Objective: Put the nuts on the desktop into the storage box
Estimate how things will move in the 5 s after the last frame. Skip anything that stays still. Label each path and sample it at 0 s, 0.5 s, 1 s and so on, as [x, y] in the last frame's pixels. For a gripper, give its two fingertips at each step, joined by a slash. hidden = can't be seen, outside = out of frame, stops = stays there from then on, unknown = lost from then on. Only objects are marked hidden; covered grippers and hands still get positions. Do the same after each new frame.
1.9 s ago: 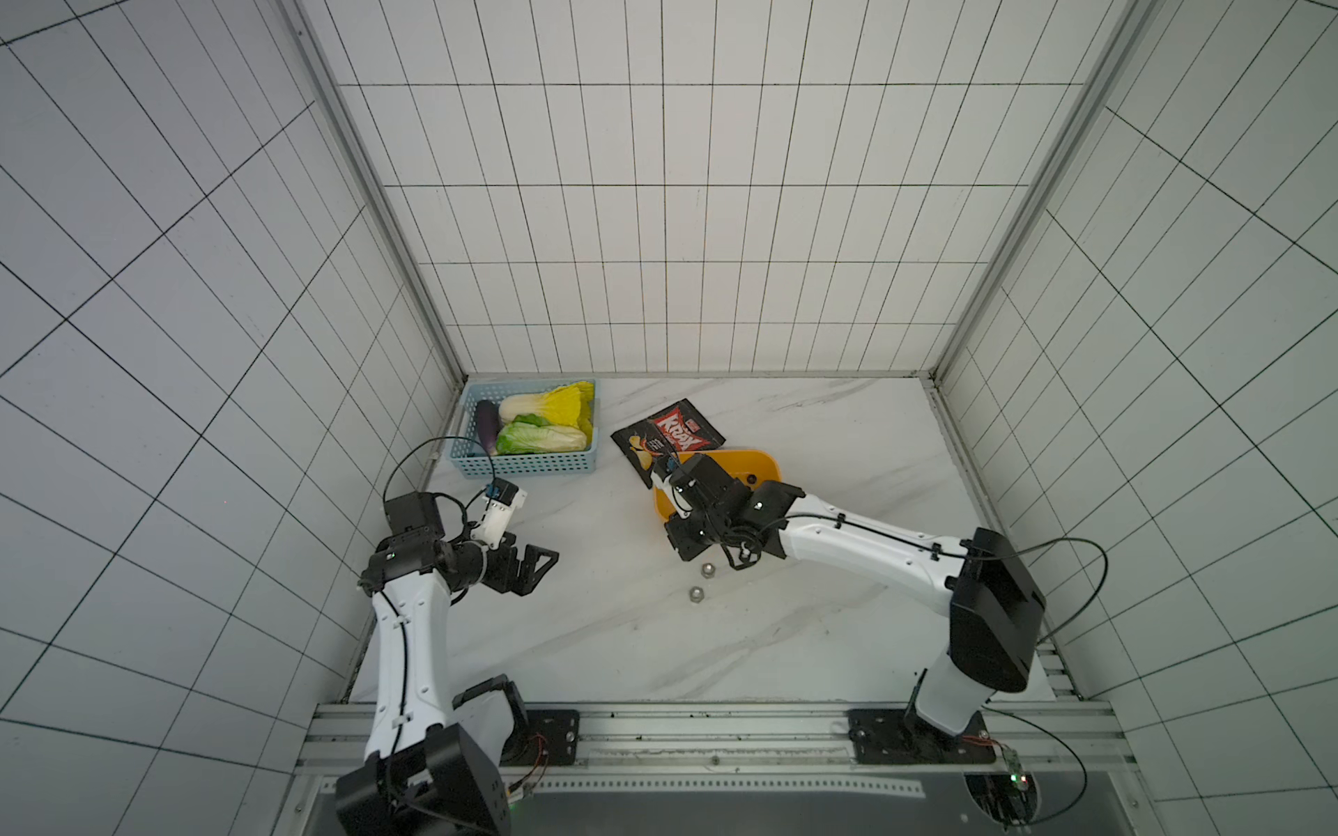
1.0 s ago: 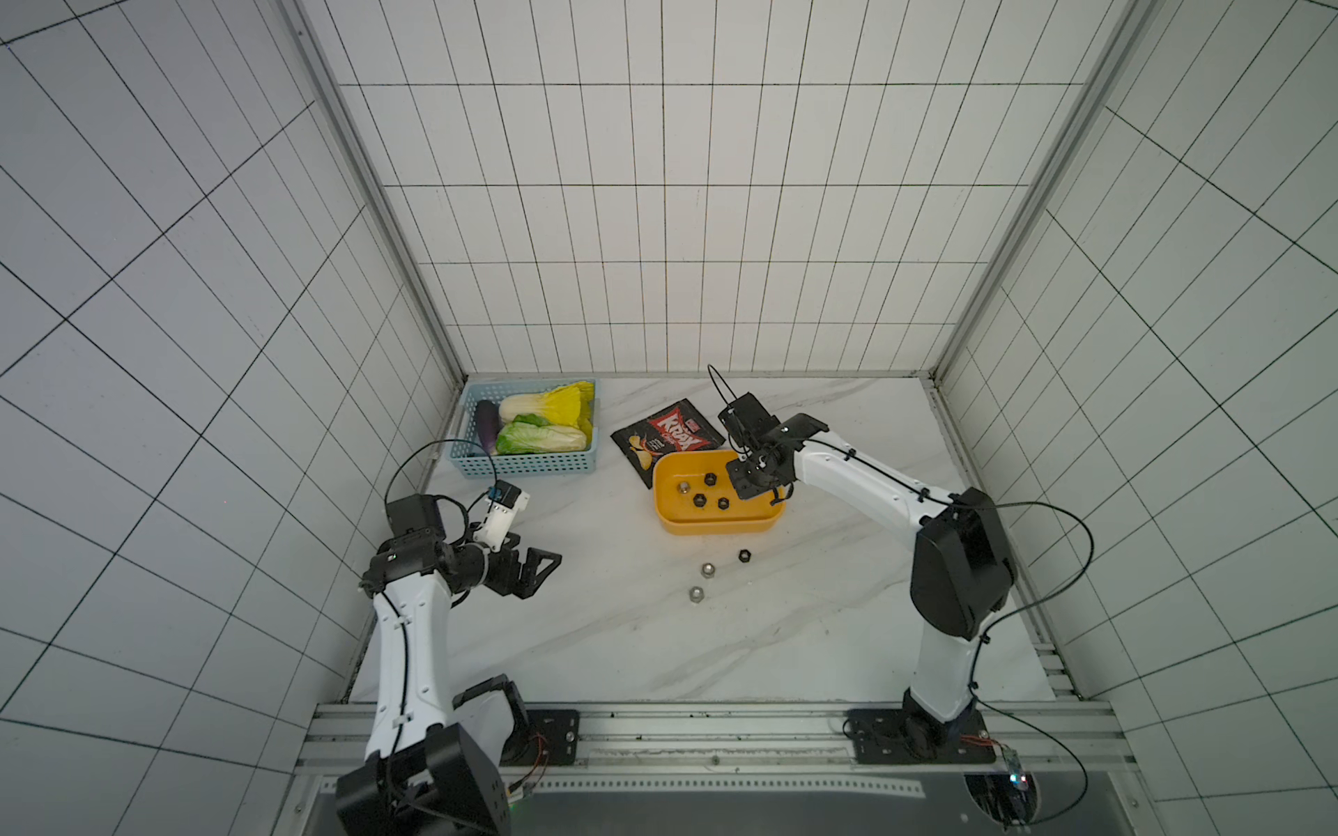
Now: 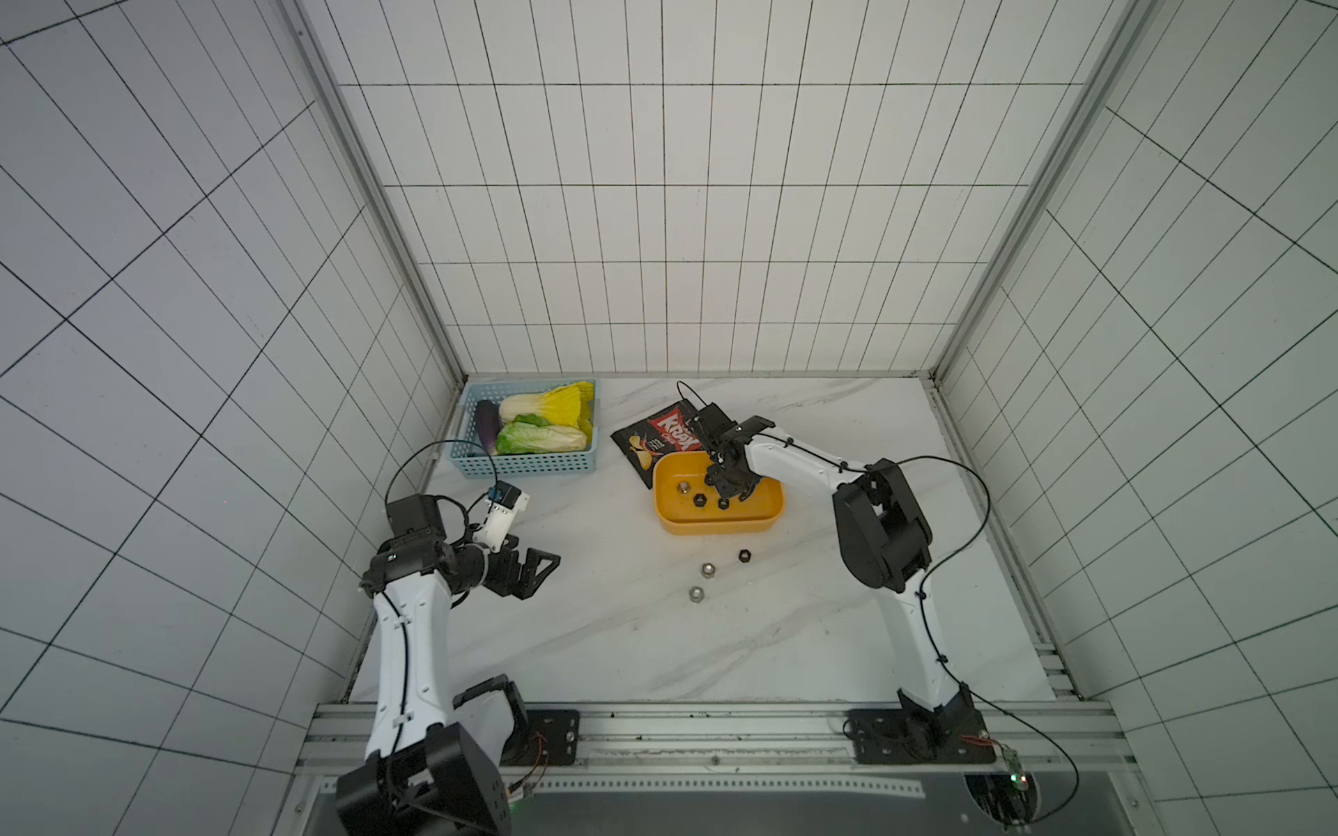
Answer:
robot's left gripper: [517, 542]/[557, 560] [517, 542]/[557, 561] [520, 541]/[559, 562] [541, 550]/[574, 580] [583, 554]/[606, 598] [604, 559]/[623, 605] stops
robot's right gripper: [739, 480]/[745, 477] [732, 481]/[747, 474] [732, 451]/[751, 444] [742, 509]/[775, 497] [751, 562]/[798, 551] [735, 560]/[776, 552] [737, 563]/[764, 557] [738, 558]/[750, 555] [737, 555]/[752, 552] [738, 554]/[749, 551] [752, 542]/[765, 539]

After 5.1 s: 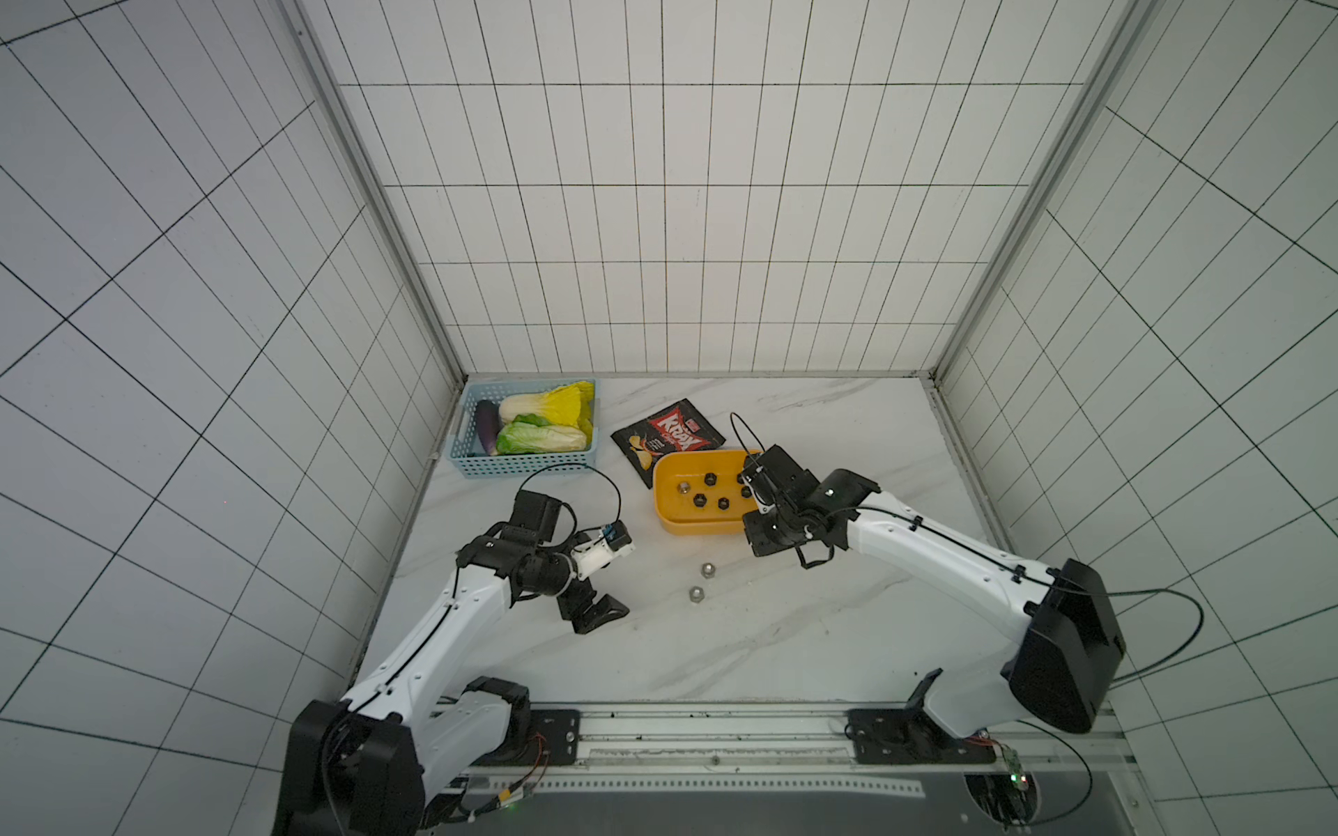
robot's left gripper: [607, 565]/[626, 612] [607, 565]/[626, 612] [607, 566]/[626, 613] [606, 567]/[625, 614] [607, 568]/[625, 614] [607, 569]/[625, 615] [618, 548]/[632, 599] [650, 549]/[655, 603] [680, 566]/[676, 622] [696, 575]/[690, 624] [701, 586]/[696, 622]
robot's right gripper: [754, 536]/[766, 532] [746, 496]/[758, 492] [742, 479]/[753, 476] [729, 480]/[740, 478] [724, 482]/[735, 479] [718, 468]/[744, 463] [741, 447]/[781, 441] [779, 502]/[832, 488] [799, 576]/[848, 564] [793, 592]/[841, 587] [793, 595]/[842, 592]

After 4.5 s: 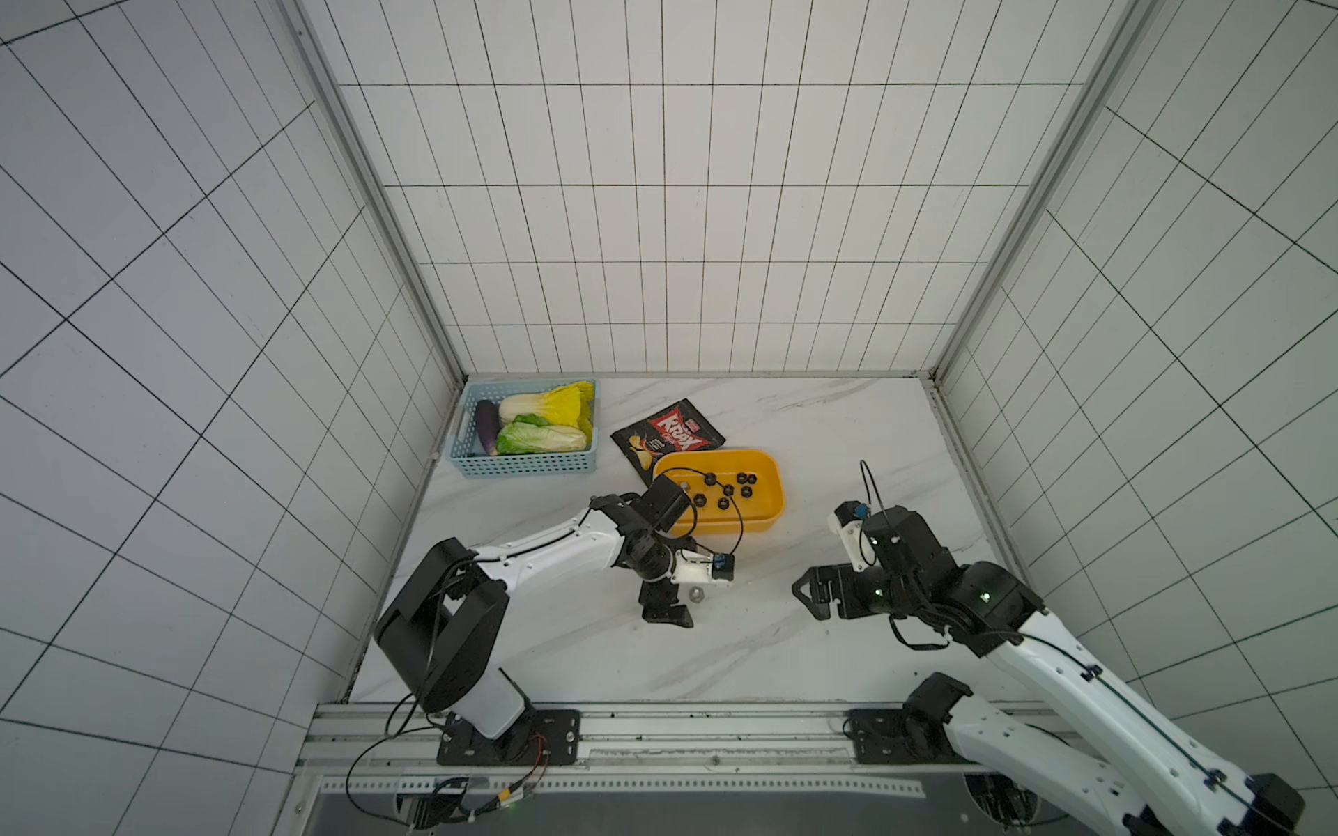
robot's left gripper: [696, 575]/[689, 624] [701, 585]/[695, 622] [698, 588]/[694, 613] [694, 589]/[692, 604] [708, 544]/[708, 559] [703, 490]/[705, 504] [698, 479]/[702, 491] [698, 481]/[702, 493] [698, 477]/[705, 494] [709, 544]/[708, 571] [699, 567]/[697, 594]

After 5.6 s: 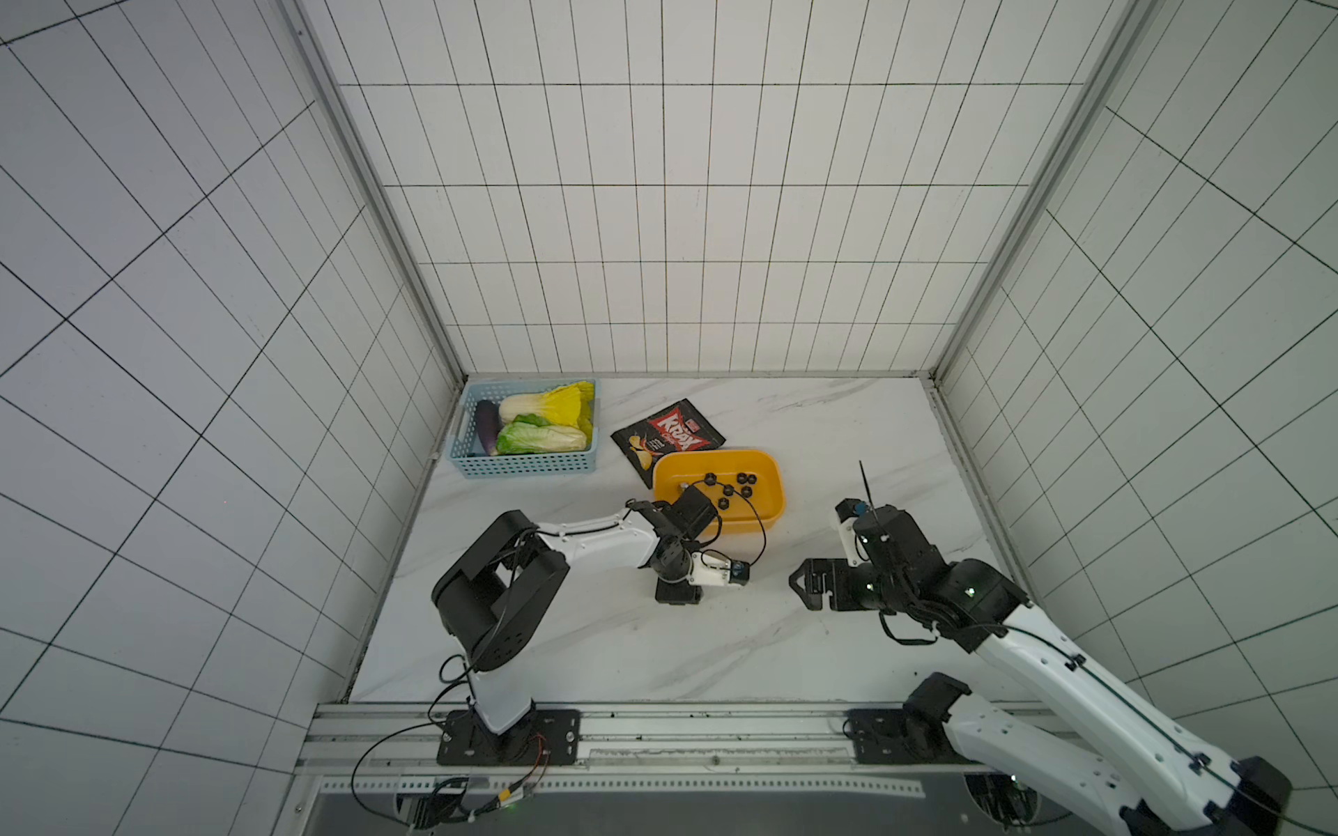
robot's left gripper: [696, 584]/[694, 602] [695, 585]/[693, 598] [705, 506]/[706, 519] [707, 483]/[710, 494] [703, 483]/[706, 494] [703, 474]/[711, 495] [679, 451]/[690, 477] [604, 468]/[632, 506] [590, 529]/[611, 570] [600, 550]/[614, 600] [604, 553]/[617, 605]
robot's right gripper: [790, 582]/[839, 582] [790, 582]/[839, 582] [781, 560]/[829, 560] [774, 537]/[825, 540] [774, 533]/[825, 537] [773, 534]/[824, 538] [750, 541]/[799, 535] [711, 560]/[759, 544] [700, 573]/[740, 555] [700, 576]/[727, 562] [704, 573]/[716, 567]

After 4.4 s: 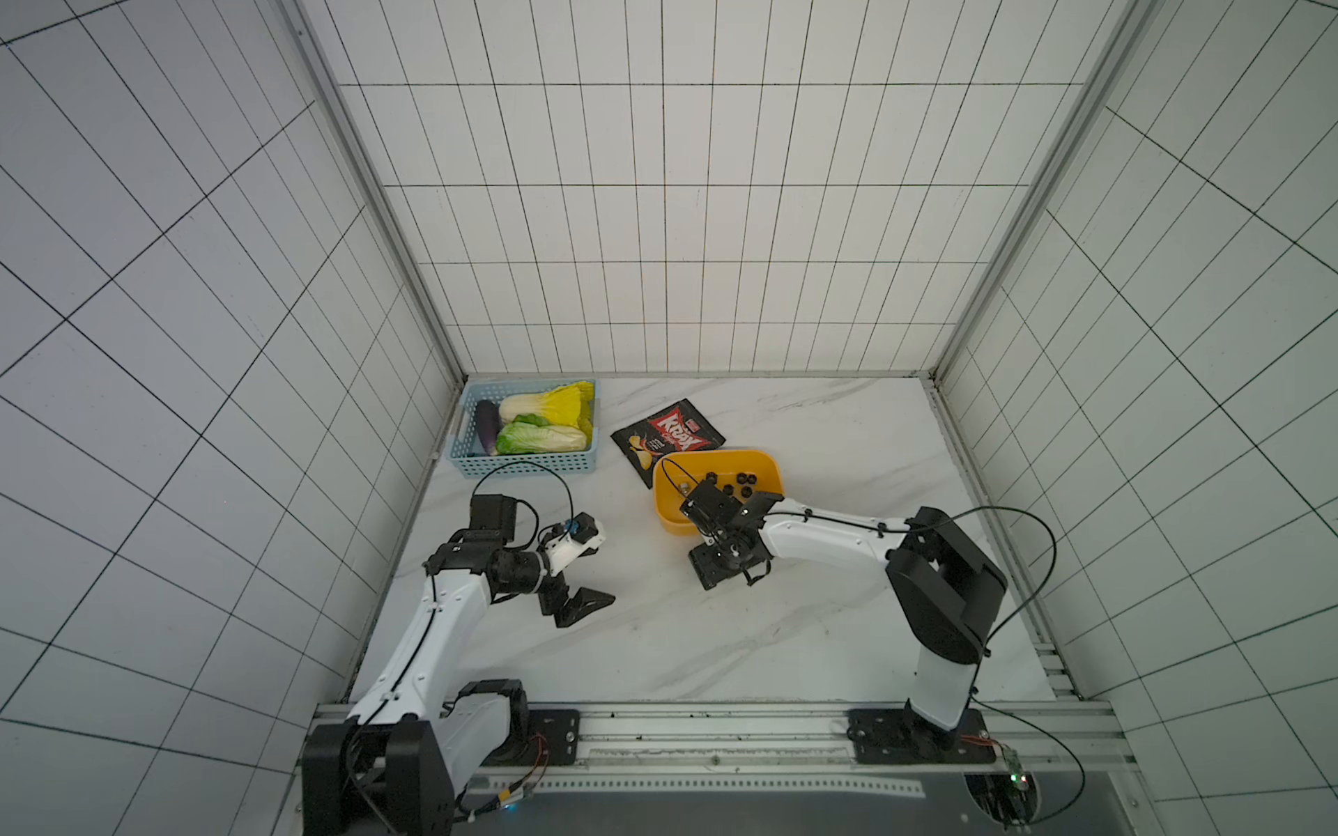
robot's left gripper: [596, 551]/[612, 599] [604, 552]/[616, 604] [604, 553]/[617, 605] [602, 537]/[616, 589] [601, 531]/[619, 578] [600, 533]/[618, 579] [599, 534]/[617, 580] [597, 535]/[617, 580] [588, 526]/[612, 567] [563, 488]/[603, 515] [542, 487]/[589, 499]
robot's right gripper: [700, 575]/[731, 560] [703, 574]/[718, 566] [708, 575]/[719, 570] [700, 520]/[712, 515] [729, 476]/[742, 472] [731, 472]/[742, 468] [729, 478]/[740, 474] [722, 476]/[739, 471] [729, 436]/[766, 428] [825, 446]/[888, 441] [870, 516]/[931, 519]

